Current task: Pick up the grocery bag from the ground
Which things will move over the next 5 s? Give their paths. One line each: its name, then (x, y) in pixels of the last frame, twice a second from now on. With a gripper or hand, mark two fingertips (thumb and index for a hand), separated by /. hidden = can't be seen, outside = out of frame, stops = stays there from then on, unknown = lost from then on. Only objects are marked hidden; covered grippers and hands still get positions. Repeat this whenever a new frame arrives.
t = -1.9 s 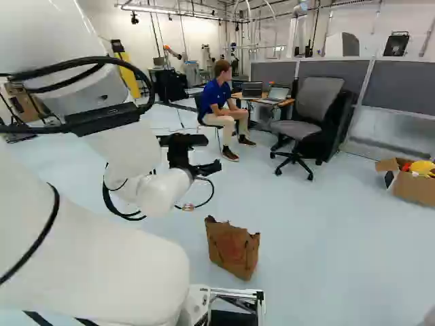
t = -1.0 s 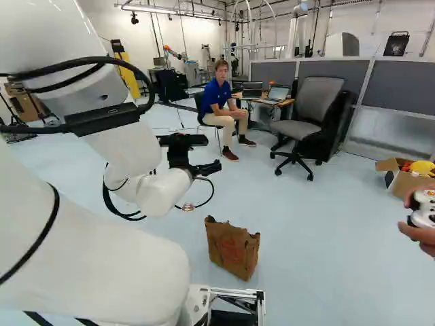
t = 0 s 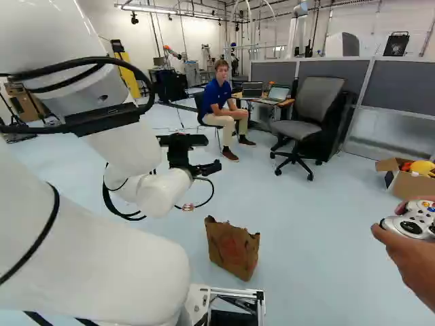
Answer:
silver game controller: (413, 221) (416, 221) (417, 223) (416, 226) (411, 218) (410, 213) (412, 216) (413, 217) (414, 217) (415, 217) (419, 218)
human hand on the left: (416, 240)/(372, 226) (394, 221)/(373, 223) (381, 213)/(377, 227) (384, 212)/(376, 239) (381, 203)/(370, 233) (385, 196)/(368, 225) (399, 198)/(368, 224) (398, 195)/(366, 221) (396, 191)/(367, 218) (392, 185)/(370, 220) (400, 190)/(377, 219)
human hand on the right: (430, 198)/(396, 212) (431, 201)/(401, 213) (433, 203)/(404, 215) (432, 207)/(404, 218) (427, 201)/(399, 210) (430, 202)/(397, 204) (425, 200)/(401, 208) (422, 197)/(402, 211) (419, 198)/(403, 211) (421, 201)/(404, 211) (427, 202)/(408, 212)
robot's right gripper: (188, 161)/(218, 162) (192, 158)/(221, 159) (203, 159)/(229, 163) (205, 173)/(227, 181) (201, 195)/(220, 208) (215, 200)/(231, 214) (219, 205)/(234, 219) (221, 212)/(233, 228) (226, 217)/(227, 236) (227, 223)/(227, 242) (227, 232)/(227, 237)

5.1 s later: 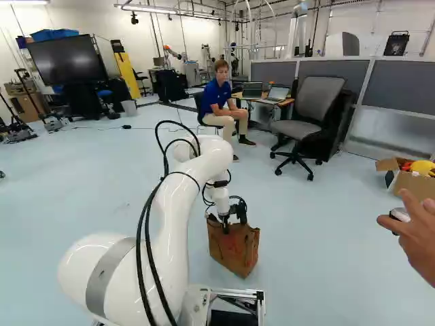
brown paper grocery bag: (233, 246) (233, 246) (233, 246) (233, 244) (232, 235) (231, 229) (231, 221) (231, 214) (231, 206) (231, 201) (232, 199)
silver game controller: (419, 219) (423, 195) (425, 195) (425, 195) (425, 196) (427, 208) (432, 247) (434, 283) (433, 283) (433, 280) (429, 279)
human hand on the left: (402, 191)/(378, 219) (395, 177)/(389, 199) (400, 178)/(394, 197) (401, 179)/(393, 198) (399, 181)/(391, 200) (403, 193)/(394, 210) (426, 232)/(403, 237) (433, 260)/(410, 274) (430, 260)/(407, 274) (427, 257)/(404, 272) (425, 252)/(401, 268)
robot's right gripper: (227, 232)/(227, 237) (227, 234)/(227, 235) (227, 234)/(227, 235) (227, 232)/(227, 233) (227, 226)/(227, 227) (226, 219)/(226, 219) (226, 211)/(226, 212) (226, 202)/(226, 203) (225, 193)/(225, 194) (225, 189)/(225, 190) (226, 187)/(226, 188)

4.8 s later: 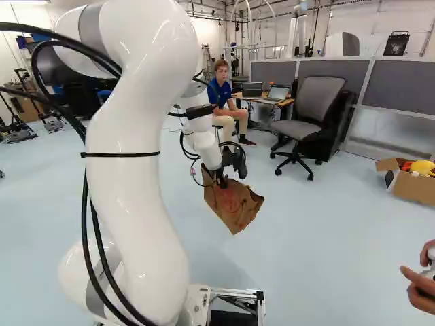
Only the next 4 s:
brown paper grocery bag: (231, 200) (233, 197) (234, 191) (230, 182) (224, 177) (217, 174) stops
silver game controller: (432, 273) (425, 288) (423, 298) (430, 299) (420, 263) (387, 173) (381, 146) hidden hidden
human hand on the left: (425, 252)/(401, 268) outside outside outside (415, 278)/(410, 283) (385, 200)/(360, 192) (374, 169)/(347, 162) outside outside
human hand on the right: outside outside outside outside outside (400, 185)/(392, 195) (390, 169)/(380, 167) outside outside
robot's right gripper: (226, 188)/(226, 189) (226, 184)/(227, 185) (225, 176)/(226, 177) (218, 168)/(219, 168) (210, 163)/(212, 163) (205, 161)/(206, 161) stops

